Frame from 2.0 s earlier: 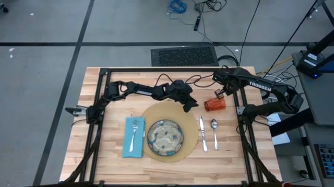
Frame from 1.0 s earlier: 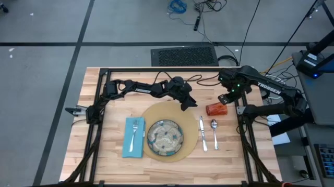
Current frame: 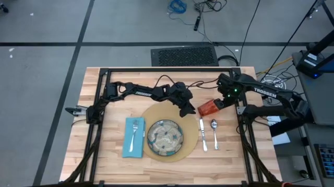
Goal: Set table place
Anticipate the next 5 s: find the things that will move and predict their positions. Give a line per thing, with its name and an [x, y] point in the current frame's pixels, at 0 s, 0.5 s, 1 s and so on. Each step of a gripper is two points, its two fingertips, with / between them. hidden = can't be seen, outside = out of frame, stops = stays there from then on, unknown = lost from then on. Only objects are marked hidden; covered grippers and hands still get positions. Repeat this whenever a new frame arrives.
orange translucent cup: [209, 108] [209, 108] [209, 108] [209, 108] [208, 108] [205, 109] [205, 106] [206, 101] [206, 97] [202, 97] [197, 97]
robot's left gripper: [195, 110]/[195, 114] [195, 111]/[195, 114] [195, 111]/[195, 115] [195, 111]/[195, 115] [196, 111]/[196, 114] [196, 111]/[196, 115] [196, 111]/[196, 115] [184, 103]/[185, 108] [137, 88]/[139, 94] [131, 90]/[134, 95] [131, 91]/[134, 96]
robot's right gripper: [220, 109]/[226, 107] [212, 105]/[217, 104] [211, 101]/[217, 99] [213, 103]/[219, 101] [210, 105]/[216, 104] [205, 105]/[210, 104] [203, 108]/[203, 107] [206, 100]/[206, 100] [204, 99]/[204, 99] [195, 100]/[195, 100] [192, 104]/[192, 104]

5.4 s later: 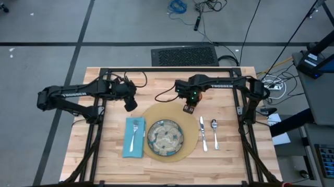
robot's left gripper: [131, 91]/[134, 96] [131, 91]/[134, 96] [131, 92]/[134, 97] [132, 92]/[134, 97] [130, 92]/[133, 98] [145, 91]/[147, 97] [144, 96]/[145, 101] [139, 96]/[141, 101] [132, 94]/[133, 99] [130, 96]/[132, 101] [133, 101]/[134, 107]
robot's right gripper: [191, 104]/[191, 104] [191, 103]/[191, 103] [191, 103]/[191, 103] [191, 106]/[192, 102] [195, 98]/[197, 93] [199, 105]/[199, 98] [198, 118]/[198, 112] [200, 119]/[199, 113] [210, 115]/[208, 109] [210, 115]/[209, 110] [208, 117]/[207, 112]

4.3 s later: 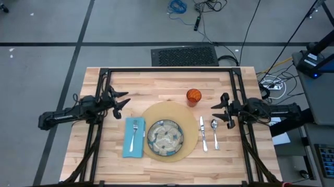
robot's left gripper: [129, 94]/[131, 100] [131, 98]/[132, 103] [133, 102]/[134, 107] stops

